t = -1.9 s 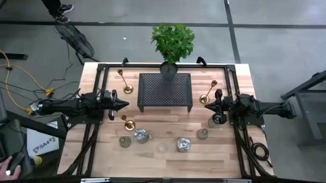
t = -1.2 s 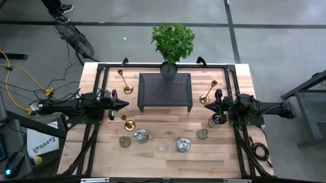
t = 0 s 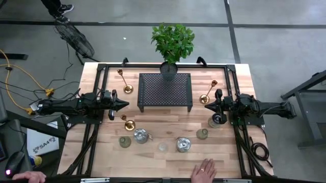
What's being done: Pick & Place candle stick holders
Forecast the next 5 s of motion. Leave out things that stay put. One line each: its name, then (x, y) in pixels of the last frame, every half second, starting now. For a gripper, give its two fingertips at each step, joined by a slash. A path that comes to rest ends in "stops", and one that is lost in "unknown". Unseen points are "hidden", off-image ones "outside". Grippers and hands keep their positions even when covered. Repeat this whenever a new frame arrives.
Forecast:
robot's right gripper: (205, 106)/(205, 106) (205, 106)/(205, 106) (205, 106)/(205, 106) (205, 106)/(205, 106) (205, 106)/(205, 106) (205, 101)/(205, 101) (205, 97)/(205, 97) (204, 99)/(204, 99) (207, 104)/(207, 104) (222, 112)/(222, 112) (220, 118)/(226, 114)

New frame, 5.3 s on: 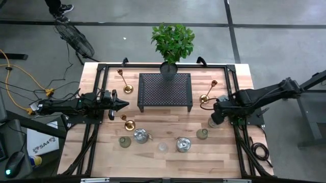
glass jar candle holder with silver lid: (215, 121) (215, 121) (215, 121) (215, 121) (215, 121) (210, 116) (204, 111) (200, 108) hidden hidden hidden
robot's right gripper: (217, 118)/(227, 113) (213, 119)/(224, 113) (212, 120)/(223, 114) (212, 122)/(224, 117) (213, 123)/(223, 118) (212, 123)/(221, 117) (208, 118)/(215, 111) (198, 106)/(205, 97) (190, 90)/(197, 82) (184, 85)/(191, 77) (181, 84)/(188, 77)

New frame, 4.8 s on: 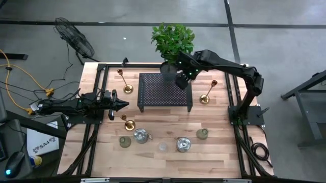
robot's right gripper: (181, 84)/(188, 76) (181, 83)/(189, 75) (184, 82)/(192, 74) (184, 82)/(192, 75) (183, 83)/(190, 75) (183, 83)/(191, 73) (183, 82)/(191, 73) (182, 82)/(190, 72) (184, 78)/(193, 69) (191, 77)/(201, 68) (189, 93)/(196, 81)

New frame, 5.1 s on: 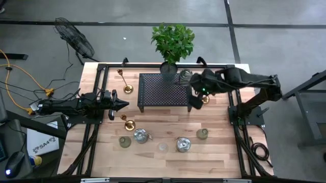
robot's right gripper: (189, 97)/(195, 84) (184, 109)/(190, 96) (186, 117)/(192, 104) (185, 120)/(191, 107) (186, 123)/(193, 112) (190, 129)/(196, 117) (185, 137)/(192, 126) (185, 144)/(192, 133) (191, 150)/(193, 136) (193, 154)/(192, 139) (191, 151)/(188, 136)

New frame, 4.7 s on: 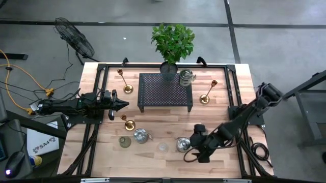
glass jar candle holder with silver lid: (183, 145) (183, 145) (183, 145) (183, 145) (183, 146) (183, 146) (182, 145) (179, 128) (175, 107) (171, 85) (171, 83)
robot's right gripper: (192, 153)/(191, 139) (190, 151)/(186, 137) (191, 152)/(187, 138) (188, 151)/(183, 137) (187, 152)/(181, 139) (186, 153)/(180, 140) (185, 152)/(179, 140) (181, 143)/(178, 130) (169, 116)/(174, 104) (165, 89)/(174, 81) (165, 81)/(175, 75)

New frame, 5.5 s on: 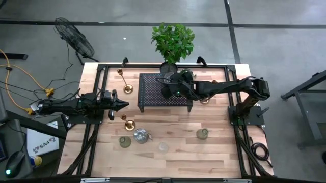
robot's right gripper: (164, 83)/(174, 76) (163, 84)/(173, 76) (162, 85)/(171, 75) (163, 79)/(174, 69) (164, 79)/(174, 68) (162, 81)/(172, 70) (163, 104)/(166, 98) (166, 97)/(166, 97) (167, 90)/(167, 90) (168, 85)/(168, 85) (167, 85)/(167, 85)

